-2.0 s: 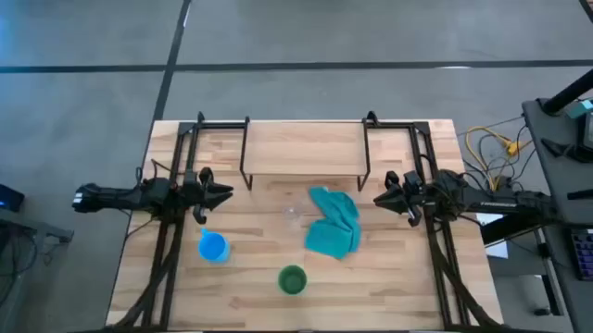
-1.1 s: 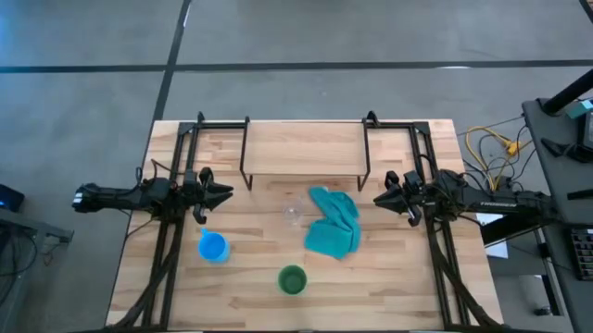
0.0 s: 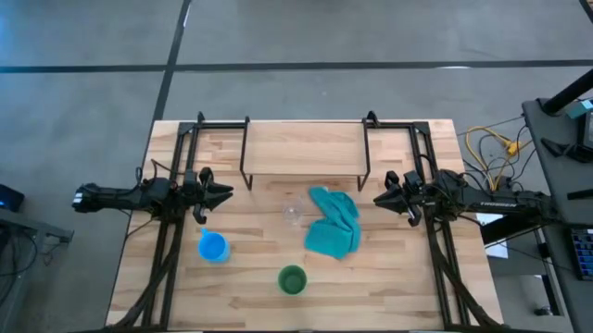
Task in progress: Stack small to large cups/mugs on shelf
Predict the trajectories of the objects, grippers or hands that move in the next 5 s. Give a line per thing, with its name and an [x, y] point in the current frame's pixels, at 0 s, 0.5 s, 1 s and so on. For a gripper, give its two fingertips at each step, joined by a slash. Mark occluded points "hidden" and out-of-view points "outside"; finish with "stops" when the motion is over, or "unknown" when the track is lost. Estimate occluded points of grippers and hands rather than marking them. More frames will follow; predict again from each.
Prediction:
robot's left gripper: [234, 191]/[234, 195] [234, 191]/[234, 195] [234, 188]/[234, 192] [226, 175]/[226, 180] [230, 159]/[229, 164] [241, 154]/[241, 160] [259, 164]/[260, 170] [282, 185]/[282, 191] [292, 199]/[292, 205] [292, 216]/[291, 221] [292, 217]/[291, 222]
robot's right gripper: [375, 203]/[374, 201] [374, 198]/[373, 195] [374, 171]/[374, 168] [347, 159]/[348, 156] [342, 165]/[343, 162] [346, 161]/[347, 158] [346, 161]/[347, 158] [346, 165]/[347, 162] [347, 170]/[347, 167] stops

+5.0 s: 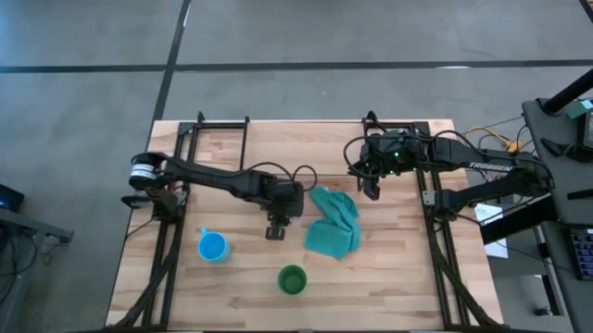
small clear glass mug: [293, 211] [293, 211] [293, 211] [292, 211] [292, 210] [291, 209] [291, 209] [292, 207] [292, 199] [284, 176] [276, 149]
robot's left gripper: [292, 217]/[291, 222] [292, 210]/[292, 215] [292, 212]/[291, 217] [291, 215]/[291, 220] [290, 216]/[290, 221] [292, 216]/[291, 221] [290, 217]/[290, 221] [295, 215]/[295, 215] [294, 203]/[294, 203] [285, 173]/[285, 173] [270, 151]/[270, 151]

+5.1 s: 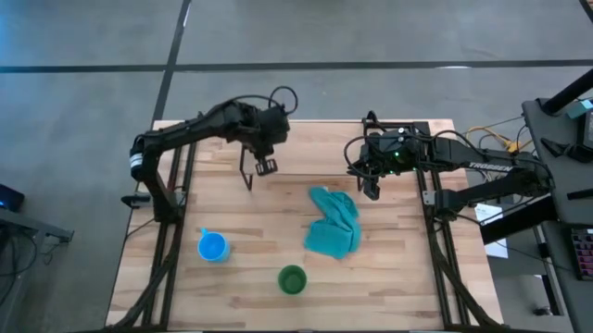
robot's left gripper: [269, 149]/[269, 149] [273, 151]/[273, 151] [275, 152]/[275, 152] [275, 154]/[275, 154] [273, 150]/[274, 154] [263, 147]/[265, 151] [249, 181]/[250, 185] [223, 212]/[227, 215] [229, 247]/[233, 248] [225, 254]/[230, 255] [227, 255]/[231, 256]

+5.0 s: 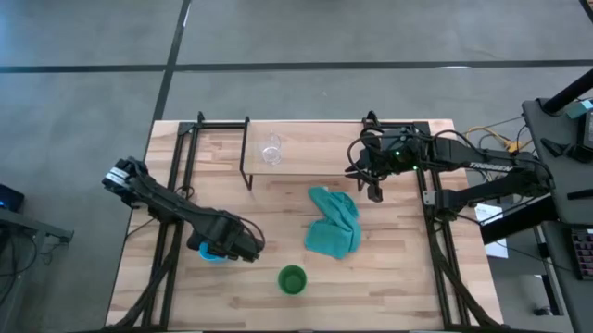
blue plastic mug: [213, 246] [210, 245] [209, 244] [208, 244] [212, 246] [231, 244] [266, 215] [286, 172] [304, 164] [302, 159] [301, 153]
robot's left gripper: [227, 255]/[231, 256] [225, 253]/[230, 254] [218, 248]/[223, 249] [220, 248]/[224, 249] [225, 251]/[229, 252] [238, 254]/[238, 254] [273, 218]/[273, 218] [286, 174]/[286, 174] [297, 168]/[297, 168] [300, 154]/[300, 154] [300, 152]/[300, 152]

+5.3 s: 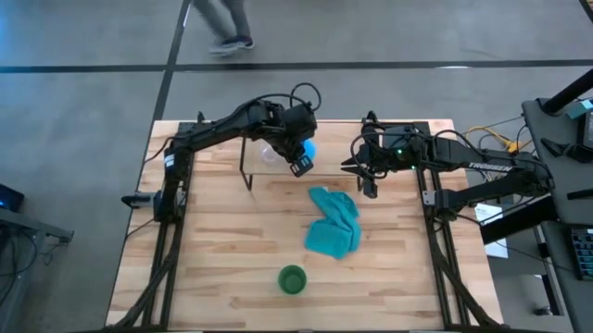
robot's left gripper: [299, 153]/[299, 153] [302, 154]/[302, 154] [302, 154]/[302, 154] [302, 157]/[302, 157] [305, 158]/[305, 158] [305, 157]/[306, 159] [306, 155]/[307, 158] [306, 154]/[308, 157] [302, 151]/[303, 154] [290, 152]/[291, 155] [268, 147]/[269, 151]
robot's right gripper: [340, 168]/[340, 165] [340, 168]/[340, 165] [340, 168]/[340, 165] [340, 168]/[340, 165] [340, 169]/[341, 165] [331, 159]/[331, 156] [318, 162]/[319, 160] [311, 159]/[312, 157] [330, 159]/[331, 156] [345, 179]/[344, 176] [331, 203]/[330, 200]

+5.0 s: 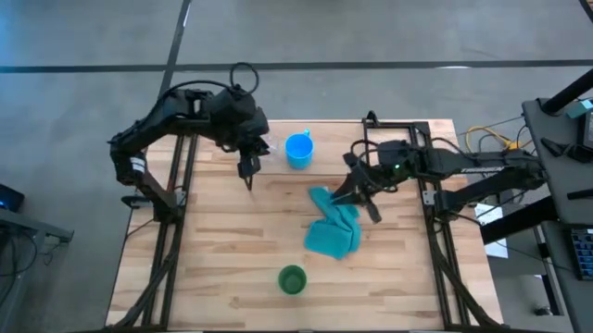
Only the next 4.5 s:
robot's left gripper: [268, 147]/[269, 151] [241, 145]/[242, 149] stops
robot's right gripper: [331, 203]/[330, 200] [305, 242]/[301, 233] [310, 278]/[305, 270] [305, 287]/[301, 280] [306, 289]/[301, 282] [305, 288]/[300, 282] [306, 287]/[300, 281] [306, 289]/[300, 283] [304, 290]/[298, 285] [305, 289]/[303, 287]

